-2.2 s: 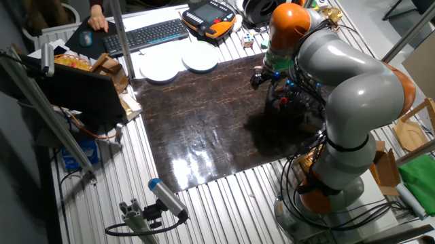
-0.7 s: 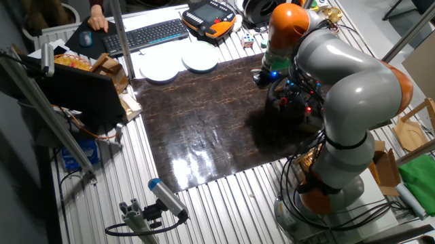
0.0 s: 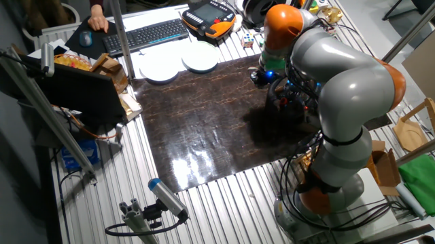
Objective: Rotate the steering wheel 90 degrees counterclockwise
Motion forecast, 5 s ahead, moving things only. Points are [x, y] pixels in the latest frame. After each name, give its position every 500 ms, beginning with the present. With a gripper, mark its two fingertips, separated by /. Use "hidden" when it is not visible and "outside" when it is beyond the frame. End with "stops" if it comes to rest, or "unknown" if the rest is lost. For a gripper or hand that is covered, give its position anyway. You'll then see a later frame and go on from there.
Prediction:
gripper: [259, 87]/[259, 87] [258, 86]/[258, 86] [259, 86]/[259, 86] [260, 86]/[260, 86] [261, 86]/[261, 86] [263, 85]/[263, 85] [267, 84]/[267, 84] stops

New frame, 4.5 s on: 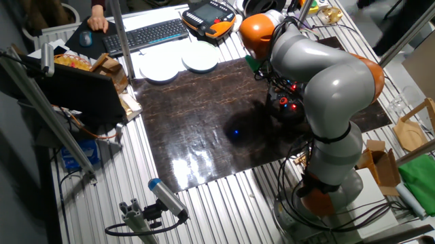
gripper: [269, 83]/[269, 83] [269, 83]/[269, 83] [269, 83]/[269, 83] [269, 83]/[269, 83] [271, 82]/[271, 82] [274, 78]/[274, 78] [277, 75]/[277, 75] [277, 71]/[279, 77] stops

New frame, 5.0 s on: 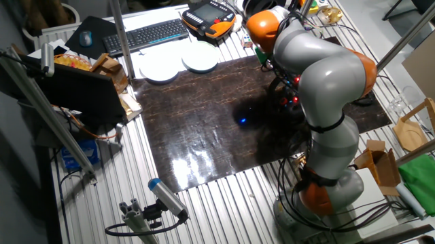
gripper: [278, 70]/[281, 76] [278, 70]/[281, 76] [279, 68]/[283, 76] [279, 67]/[283, 76] [280, 68]/[283, 77] [280, 70]/[283, 78] [280, 71]/[282, 76] [280, 72]/[281, 77] [276, 75]/[278, 79] [273, 77]/[276, 81] [271, 79]/[274, 83]

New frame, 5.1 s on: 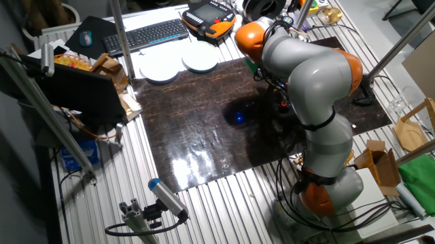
gripper: [271, 79]/[273, 83] [271, 80]/[272, 82] [270, 77]/[275, 82] [269, 74]/[277, 85] [269, 77]/[276, 85] [271, 80]/[275, 85] [270, 82]/[274, 86] [268, 84]/[272, 87] [266, 86]/[271, 89] [265, 89]/[270, 91] [264, 91]/[269, 94]

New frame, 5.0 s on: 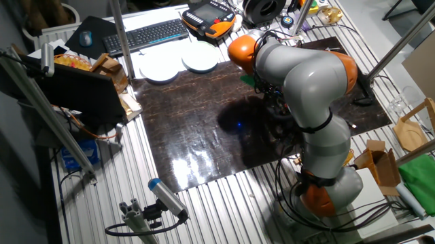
gripper: [264, 91]/[269, 94] [263, 91]/[269, 94] [260, 86]/[272, 93] [265, 75]/[277, 85] [276, 66]/[285, 77] [280, 65]/[287, 77] [283, 67]/[287, 76] [284, 69]/[286, 75] [282, 71]/[285, 77] [279, 74]/[282, 80] [276, 77]/[279, 82]

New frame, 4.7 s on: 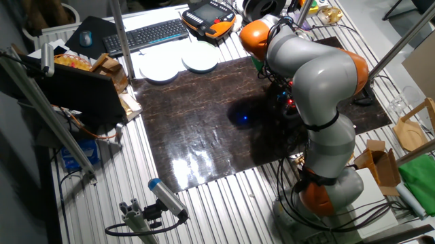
gripper: [278, 75]/[280, 81] [275, 78]/[278, 83] [272, 79]/[275, 84] [272, 79]/[276, 83] [271, 81]/[276, 84] [270, 82]/[275, 86] [268, 84]/[273, 87] [268, 84]/[273, 87] [266, 86]/[271, 89] [265, 88]/[270, 91] [265, 90]/[269, 92]

